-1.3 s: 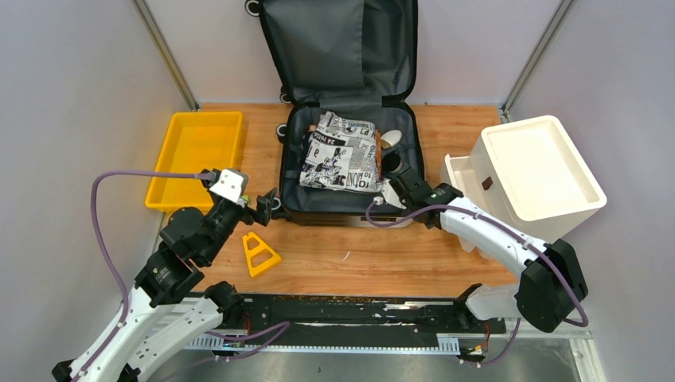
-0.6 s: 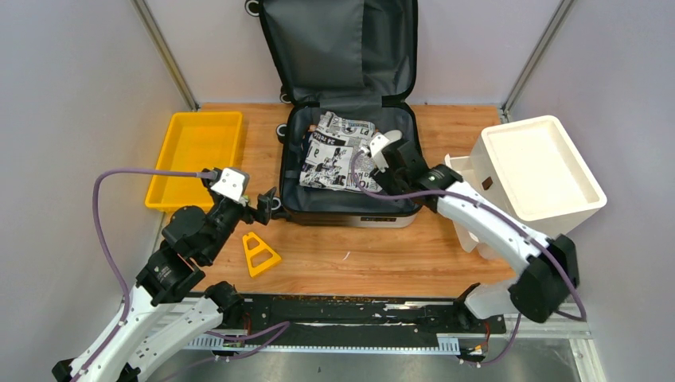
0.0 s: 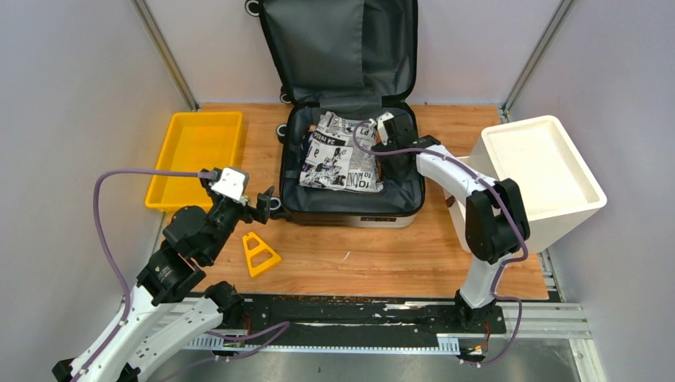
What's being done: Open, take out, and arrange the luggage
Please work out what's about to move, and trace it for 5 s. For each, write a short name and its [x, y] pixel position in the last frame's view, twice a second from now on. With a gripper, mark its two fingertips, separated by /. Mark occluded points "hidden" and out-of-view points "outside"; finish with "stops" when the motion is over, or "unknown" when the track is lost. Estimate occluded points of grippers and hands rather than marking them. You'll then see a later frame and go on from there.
robot's right gripper: [391, 169]/[409, 158] [386, 172]/[404, 159] [387, 171]/[400, 160] [388, 166]/[402, 156] [400, 149]/[419, 144] [437, 164]/[458, 171] [446, 188]/[465, 198] [453, 190]/[474, 204] [446, 183]/[461, 190] [440, 188]/[445, 189] [448, 193]/[453, 192]

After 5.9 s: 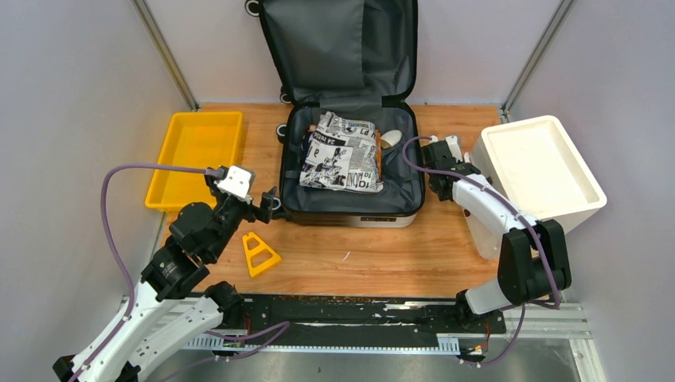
robot's left gripper: [242, 171]/[276, 186] [240, 171]/[275, 186] [240, 171]/[275, 186] [240, 171]/[274, 186] [258, 172]/[289, 190] [389, 194]/[404, 219] [453, 200]/[463, 222] [459, 206]/[469, 227] [461, 202]/[473, 222] [464, 210]/[471, 223] [464, 209]/[470, 220]
robot's right gripper: [463, 190]/[467, 189] [467, 191]/[472, 190] [455, 201]/[461, 198] [460, 216]/[468, 210] [439, 195]/[454, 188] [444, 165]/[467, 166] [490, 177]/[511, 180] [482, 187]/[502, 188] [484, 188]/[503, 190] [485, 189]/[504, 190] [477, 191]/[497, 193]

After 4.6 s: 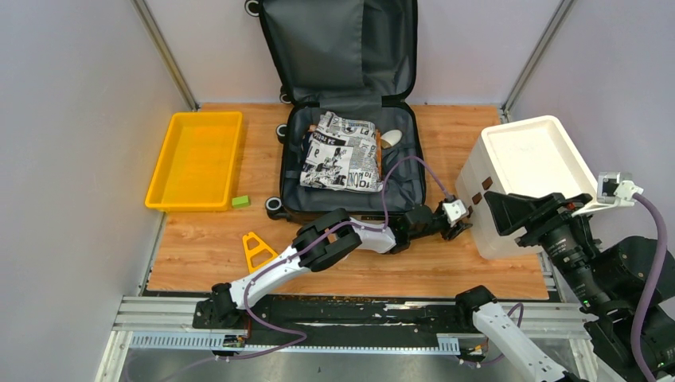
robot's left gripper: [465, 210]/[471, 223] [464, 208]/[470, 219] [465, 214]/[465, 214] [454, 203]/[463, 219] [462, 203]/[472, 222] [468, 207]/[475, 222] [467, 214]/[467, 214] [456, 217]/[456, 217] [449, 217]/[449, 217] [444, 213]/[444, 213] [435, 212]/[444, 229]
robot's right gripper: [486, 190]/[505, 191] [475, 191]/[494, 193] [469, 191]/[488, 194] [462, 191]/[479, 195] [460, 195]/[477, 197] [466, 201]/[482, 202] [461, 202]/[477, 203] [451, 202]/[467, 204] [449, 200]/[465, 203] [446, 200]/[462, 203] [441, 198]/[458, 202]

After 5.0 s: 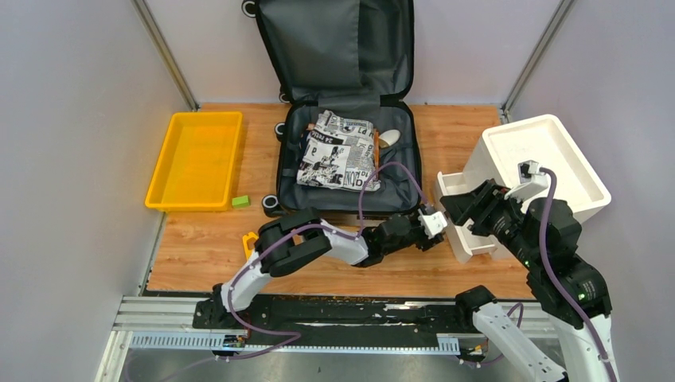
robot's left gripper: [434, 212]/[444, 230] [386, 189]/[408, 214] [286, 176]/[315, 201] [252, 193]/[282, 214] stops
robot's right gripper: [441, 198]/[458, 202] [425, 164]/[443, 170] [394, 127]/[413, 131] [379, 132]/[394, 141] [381, 130]/[393, 142] [378, 131]/[389, 144] [380, 133]/[389, 145] [375, 124]/[387, 143] [377, 127]/[383, 138] [382, 130]/[388, 136] [386, 123]/[402, 130]

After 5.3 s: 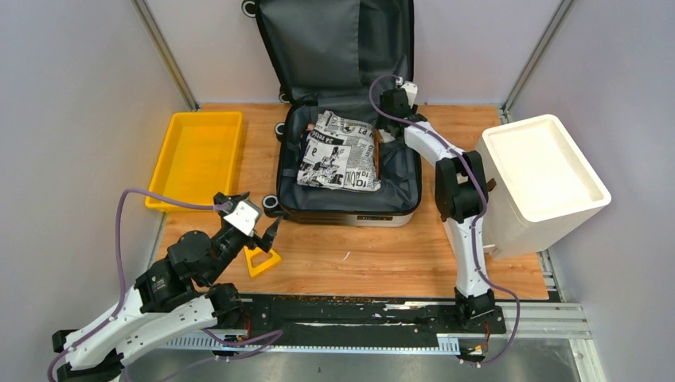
robot's right gripper: [385, 123]/[402, 127] [384, 132]/[395, 117] [383, 132]/[384, 112] [386, 146]/[383, 126] [385, 143]/[383, 123] [383, 138]/[383, 121] [382, 135]/[382, 117] [384, 129]/[385, 116] [387, 132]/[390, 118] [383, 135]/[386, 120] [377, 142]/[380, 127]

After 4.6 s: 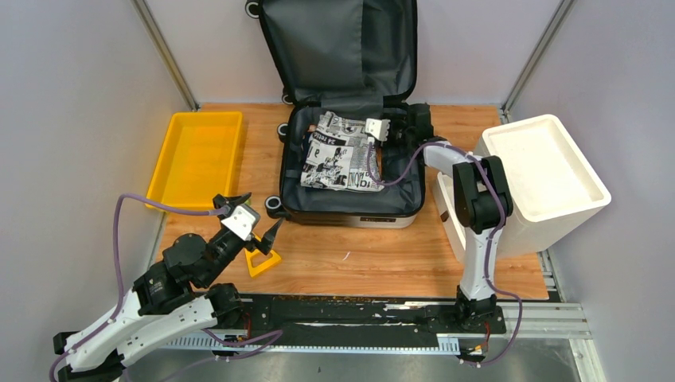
white bottom drawer: [464, 216] [464, 216] [464, 216] [464, 216] [464, 216] [464, 216] [464, 216] [464, 216] [469, 215] [475, 214] [480, 213]
robot's right gripper: [382, 134]/[385, 118] [371, 142]/[375, 126] [374, 135]/[383, 120] [421, 166]/[438, 156] [447, 199]/[464, 192] [450, 204]/[471, 195] [445, 201]/[451, 198] [439, 204]/[440, 204] [449, 211]/[449, 211] [460, 209]/[460, 209] [466, 207]/[467, 207]

